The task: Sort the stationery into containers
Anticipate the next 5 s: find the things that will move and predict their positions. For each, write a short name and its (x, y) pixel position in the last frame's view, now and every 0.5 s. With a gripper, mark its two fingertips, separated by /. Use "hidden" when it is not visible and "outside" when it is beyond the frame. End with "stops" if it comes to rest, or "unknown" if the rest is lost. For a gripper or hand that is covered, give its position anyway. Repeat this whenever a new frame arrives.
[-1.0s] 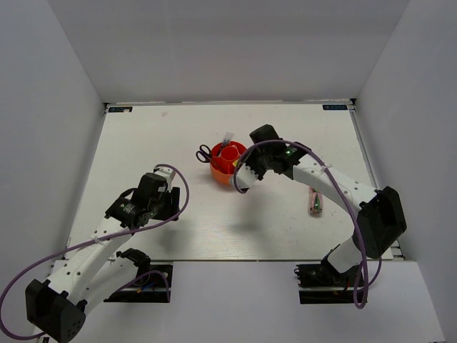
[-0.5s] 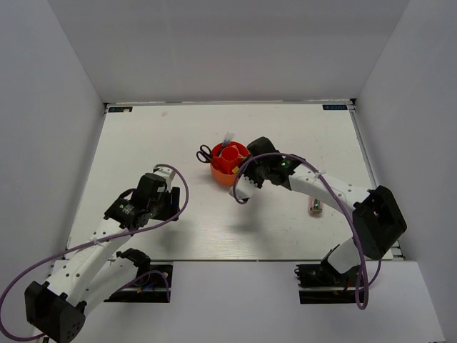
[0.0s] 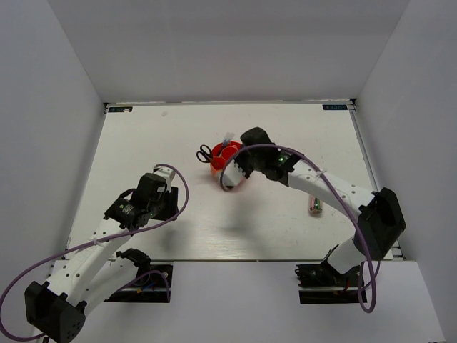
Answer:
clear tube with pink cap: (316, 197) (316, 197) (315, 197) (315, 197) (306, 180) (280, 133) (233, 135) (222, 141) (227, 139) stops
robot's right gripper: (241, 146)/(241, 146) (300, 165)/(313, 159) (304, 192)/(319, 195) (306, 194)/(320, 197) (305, 192)/(315, 194) (276, 125)/(284, 124) (220, 129)/(225, 125) (214, 139)/(217, 133) (219, 138)/(221, 131) (223, 137)/(226, 130) (222, 137)/(225, 130)

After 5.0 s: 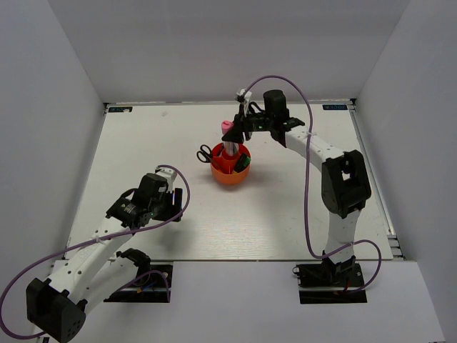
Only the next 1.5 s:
clear tube with pink cap: (230, 139) (228, 141) (231, 156) (231, 155)
robot's right gripper: (222, 138)/(225, 131) (219, 141)/(222, 134) (219, 143)/(224, 134) (234, 114)/(239, 109)

